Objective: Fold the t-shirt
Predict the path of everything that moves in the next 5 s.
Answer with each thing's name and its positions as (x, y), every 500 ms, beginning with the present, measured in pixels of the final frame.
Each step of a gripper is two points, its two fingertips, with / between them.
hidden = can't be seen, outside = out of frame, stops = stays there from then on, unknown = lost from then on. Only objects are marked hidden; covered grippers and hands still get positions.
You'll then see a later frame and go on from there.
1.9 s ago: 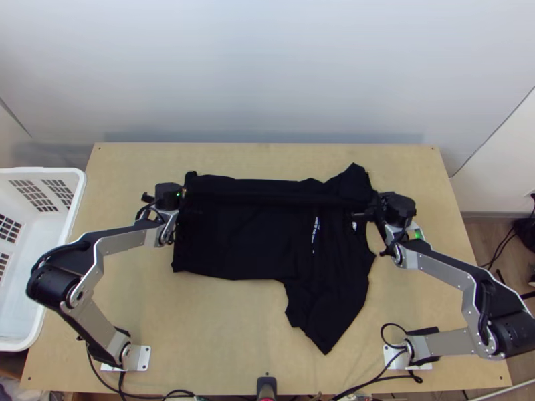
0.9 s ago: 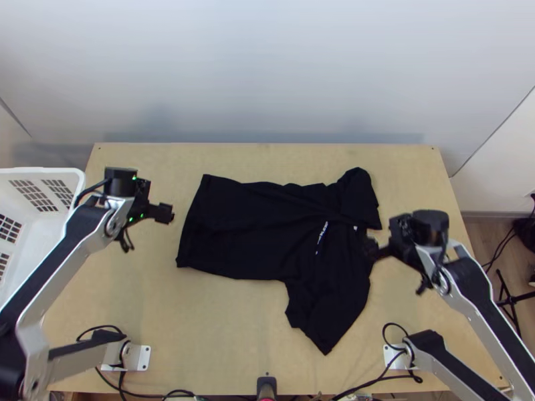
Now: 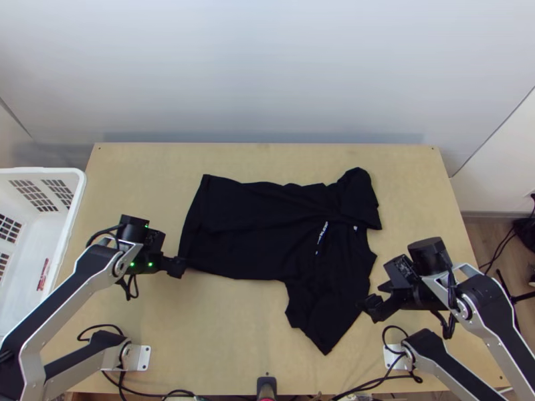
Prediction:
black t-shirt: (285, 241) (285, 241) (285, 241) (285, 241) (285, 240) (284, 240) (284, 239) (283, 236) (283, 227) (284, 218) (285, 212)
robot's left gripper: (163, 258)/(187, 266) (186, 264)/(195, 265) (191, 261)/(191, 261) (186, 254)/(186, 254) (183, 252)/(183, 252) (177, 248)/(177, 248) (176, 244)/(176, 244) (174, 237)/(174, 237) (172, 219)/(172, 219) (176, 200)/(176, 200) (178, 201)/(178, 201)
robot's right gripper: (354, 303)/(379, 287) (351, 309)/(375, 291) (347, 313)/(369, 295) (339, 343)/(353, 315) (310, 342)/(319, 309) (315, 353)/(320, 319) (324, 336)/(324, 335) (330, 303)/(330, 303) (350, 243)/(350, 243) (374, 182)/(374, 182) (395, 157)/(395, 157)

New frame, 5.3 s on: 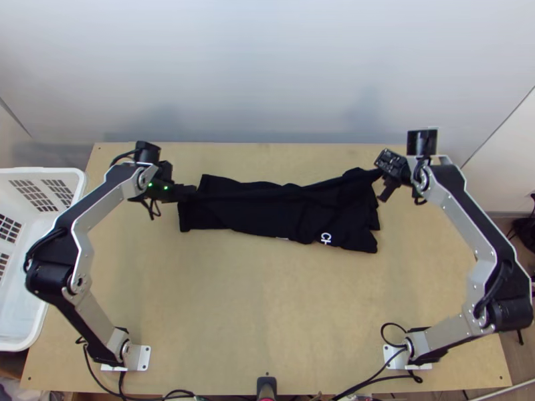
black t-shirt: (285, 211) (286, 211) (286, 211) (286, 211) (286, 211) (286, 211) (289, 211) (289, 210) (289, 204) (306, 208) (318, 210)
robot's left gripper: (186, 198)/(186, 198) (201, 191)/(201, 191) (193, 187)/(197, 186) (177, 189)/(199, 185) (176, 197)/(195, 188) (191, 198)/(208, 188) (217, 200)/(224, 196) (219, 198)/(220, 198) (224, 173)/(224, 173) (259, 179)/(259, 179) (313, 191)/(314, 191)
robot's right gripper: (388, 168)/(388, 168) (376, 217)/(376, 217) (367, 241)/(373, 227) (364, 226)/(381, 196) (383, 226)/(406, 195) (391, 225)/(417, 194) (391, 226)/(418, 196) (389, 228)/(416, 199) (382, 233)/(410, 205) (381, 236)/(410, 210) (389, 240)/(421, 219)

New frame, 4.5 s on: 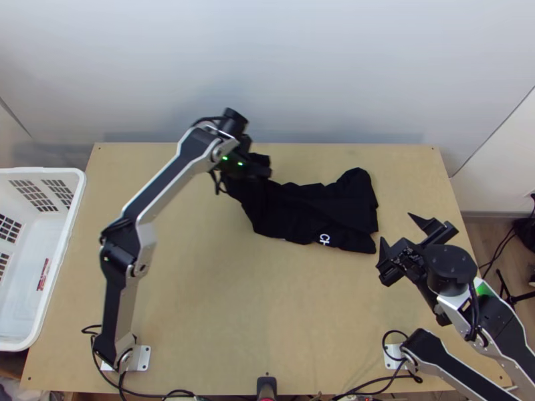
black t-shirt: (306, 208) (318, 210) (330, 212) stops
robot's left gripper: (259, 179)/(259, 179) (313, 191)/(314, 191) (350, 194)/(354, 196) (352, 181)/(376, 189) (325, 181)/(334, 185) (321, 184)/(321, 184) (328, 199)/(328, 199) (366, 198)/(366, 198) (379, 222)/(379, 222) (359, 227)/(371, 235) (367, 189)/(391, 205)
robot's right gripper: (381, 236)/(410, 210) (389, 240)/(421, 219) (396, 245)/(430, 227) (393, 249)/(426, 233) (391, 250)/(425, 234) (390, 251)/(423, 236) (391, 252)/(423, 237) (392, 257)/(424, 241) (396, 260)/(429, 245) (397, 257)/(430, 244) (398, 251)/(432, 237)

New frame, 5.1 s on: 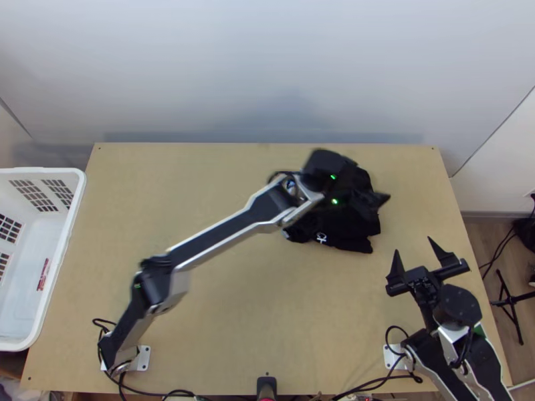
black t-shirt: (331, 211) (331, 211) (330, 210) (324, 204) (331, 185) (374, 175) (394, 171) (406, 168) (418, 165) stops
robot's left gripper: (368, 180)/(393, 197) (292, 152)/(318, 171) (211, 142)/(241, 158) (168, 143)/(201, 156) (145, 156)/(178, 166) (132, 166)/(166, 176) (129, 172)/(162, 182) (123, 181)/(157, 189) (103, 187)/(139, 194) (102, 211)/(135, 212) (109, 220)/(140, 221)
robot's right gripper: (396, 249)/(430, 235) (374, 235)/(405, 228) (352, 229)/(375, 233) (339, 221)/(344, 221) (348, 189)/(351, 189) (397, 181)/(401, 181) (433, 176)/(436, 176) (433, 183)/(456, 184) (451, 195)/(483, 197) (411, 212)/(446, 214) (389, 218)/(426, 213)

